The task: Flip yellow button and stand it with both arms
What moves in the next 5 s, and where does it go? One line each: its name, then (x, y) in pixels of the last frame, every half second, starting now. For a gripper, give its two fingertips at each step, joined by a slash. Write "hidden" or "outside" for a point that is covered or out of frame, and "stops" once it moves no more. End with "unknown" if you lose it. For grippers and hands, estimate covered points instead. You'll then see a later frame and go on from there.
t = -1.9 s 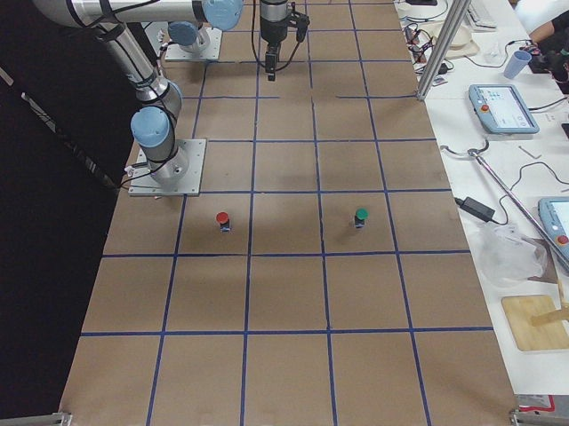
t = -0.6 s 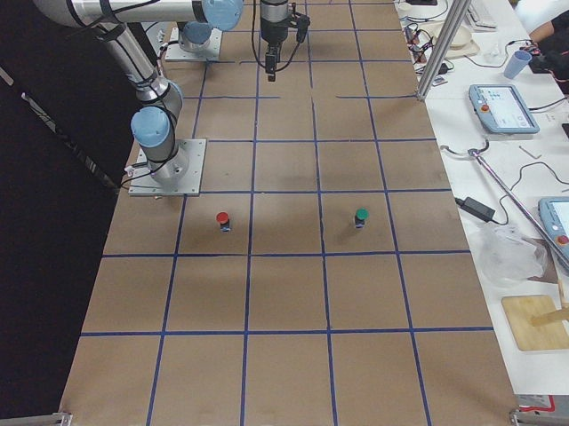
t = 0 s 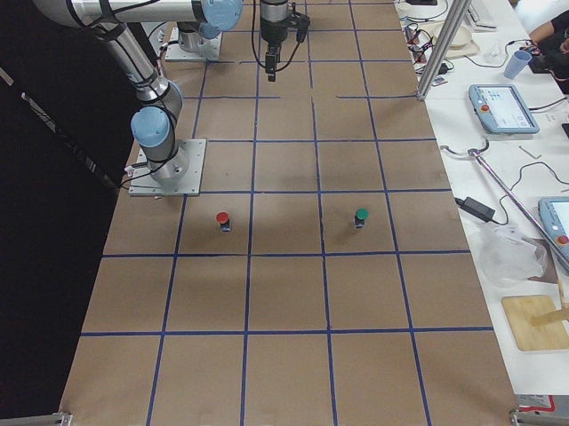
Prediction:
robot's left gripper: outside outside outside/(280, 3) outside/(280, 5) outside/(280, 5) outside/(280, 5) outside/(279, 6) (277, 2)/(280, 7) (281, 1)/(282, 5) (286, 7)/(286, 10) (286, 14)/(286, 13)

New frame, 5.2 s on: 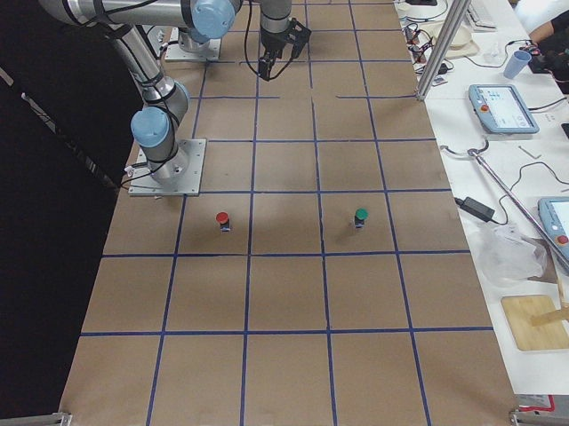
robot's left gripper: (285, 15)/(286, 12) (284, 14)/(284, 7) (283, 6)/outside outside outside outside stops
robot's right gripper: (279, 58)/(267, 79) (288, 41)/(267, 59) (295, 25)/(270, 36) (298, 17)/(271, 22) (301, 7)/(273, 11) outside outside outside outside outside outside

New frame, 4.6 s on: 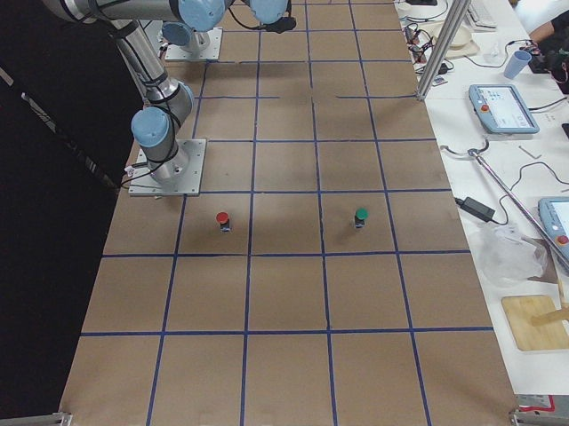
yellow push button: hidden hidden hidden hidden hidden hidden hidden (279, 132) (285, 166) (284, 186) (286, 197)
robot's right gripper: outside outside outside outside (300, 20)/(287, 23) (296, 55)/(285, 61) (282, 89)/(277, 98) (281, 124)/(283, 135) (285, 162)/(293, 170) (281, 183)/(292, 188) (280, 200)/(291, 205)

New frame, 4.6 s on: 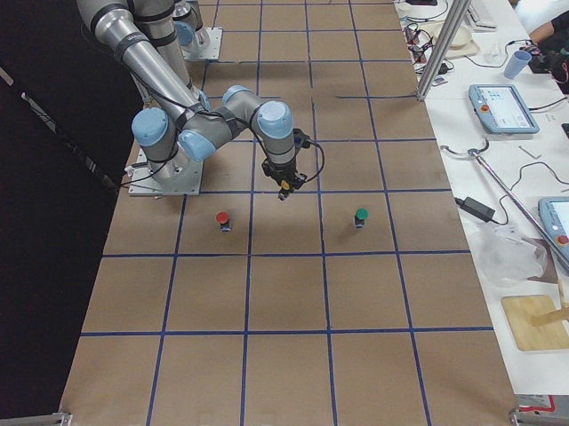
yellow push button: (284, 190) (286, 199) (289, 207) (291, 216) (295, 216) stops
robot's right gripper: (280, 185)/(291, 191) (280, 203)/(291, 207) (283, 208)/(294, 210) (287, 212)/(298, 215) (289, 212)/(301, 214) (286, 210)/(304, 214) (284, 207)/(309, 213) (280, 180)/(301, 194) (282, 137)/(291, 159) (289, 95)/(286, 116) (283, 61)/(277, 79)

